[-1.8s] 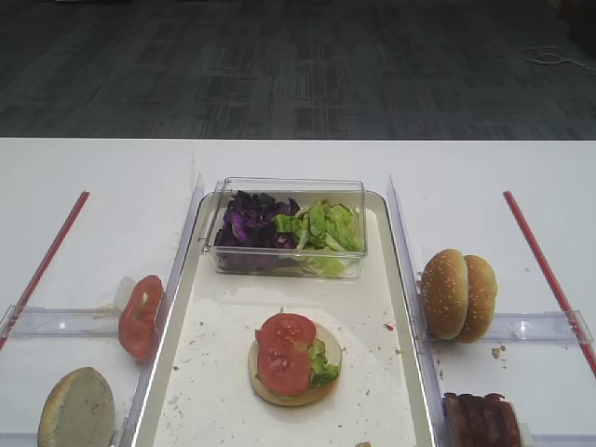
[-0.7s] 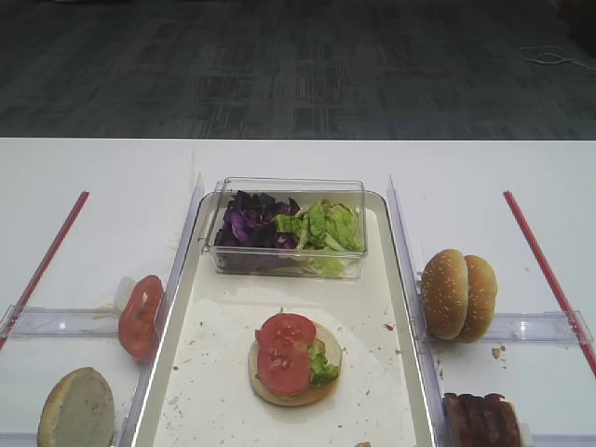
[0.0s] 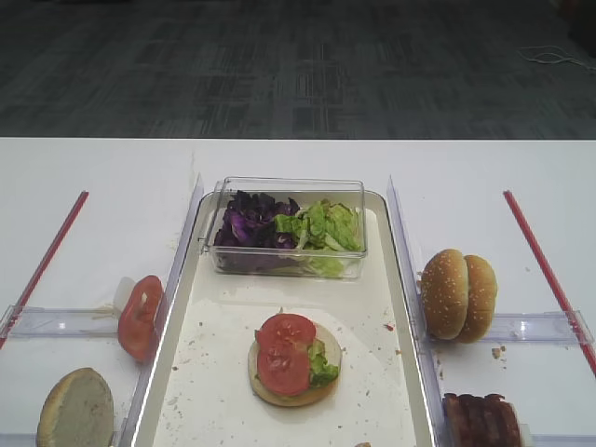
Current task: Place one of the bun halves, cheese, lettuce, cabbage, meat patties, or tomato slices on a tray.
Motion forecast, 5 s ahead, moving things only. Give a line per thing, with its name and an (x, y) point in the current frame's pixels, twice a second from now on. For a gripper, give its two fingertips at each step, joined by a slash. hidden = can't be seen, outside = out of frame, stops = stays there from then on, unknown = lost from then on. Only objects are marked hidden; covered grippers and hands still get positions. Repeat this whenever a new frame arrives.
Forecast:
robot's left gripper: outside outside outside/(24, 242) (16, 182)/(66, 184) (18, 181)/(68, 182) (91, 183)/(138, 187) (214, 193)/(257, 204) (230, 185)/(271, 197) (239, 212)/(272, 225) (245, 221)/(274, 232) (249, 220)/(273, 229)

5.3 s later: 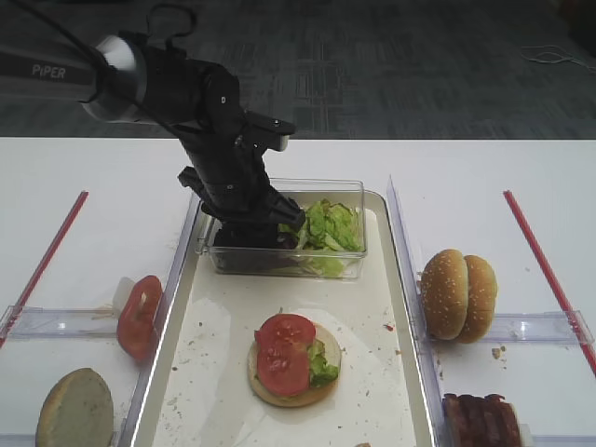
purple cabbage piece: (242, 236) (241, 232) (240, 228) (240, 182) (232, 170) (217, 191) (204, 205) (174, 231) (179, 262) (240, 300) (264, 328)
robot's left gripper: (247, 232)/(271, 241) (257, 236)/(262, 238) (258, 223)/(262, 224) (258, 164)/(262, 165) (248, 166)/(251, 167) (230, 193)/(233, 195) (226, 198)/(230, 199) (185, 233)/(189, 235) (180, 250)/(184, 252) (273, 308)/(276, 312) (287, 330)/(289, 333)

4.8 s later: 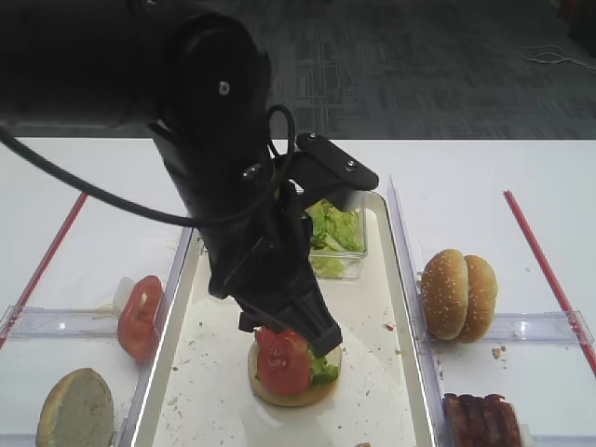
purple cabbage piece: (262, 319) (269, 346) (272, 347) (272, 345) (276, 347) (276, 344) (277, 340) (276, 336) (276, 333) (276, 326) (277, 325)
robot's left gripper: (282, 322)/(285, 325) (285, 352)/(288, 355) (289, 353)/(291, 356) (267, 327)/(294, 357) (263, 321)/(300, 364) (263, 321)/(301, 364) (254, 312)/(291, 352) (255, 313)/(291, 352) (259, 306)/(296, 344) (282, 218)/(325, 253) (214, 185)/(257, 208)

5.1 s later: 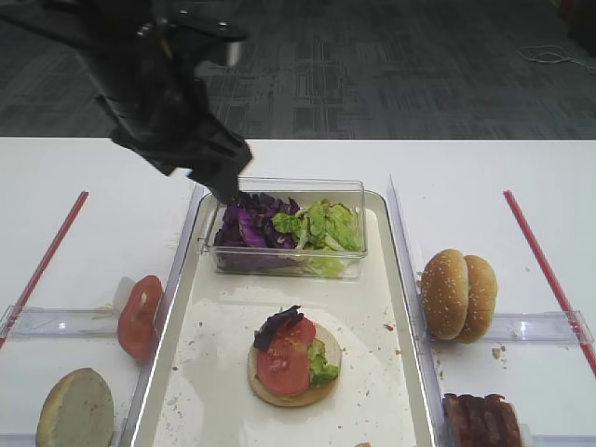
robot's left gripper: (180, 173)/(225, 192) outside/(52, 166) outside/(36, 186) outside outside outside stops

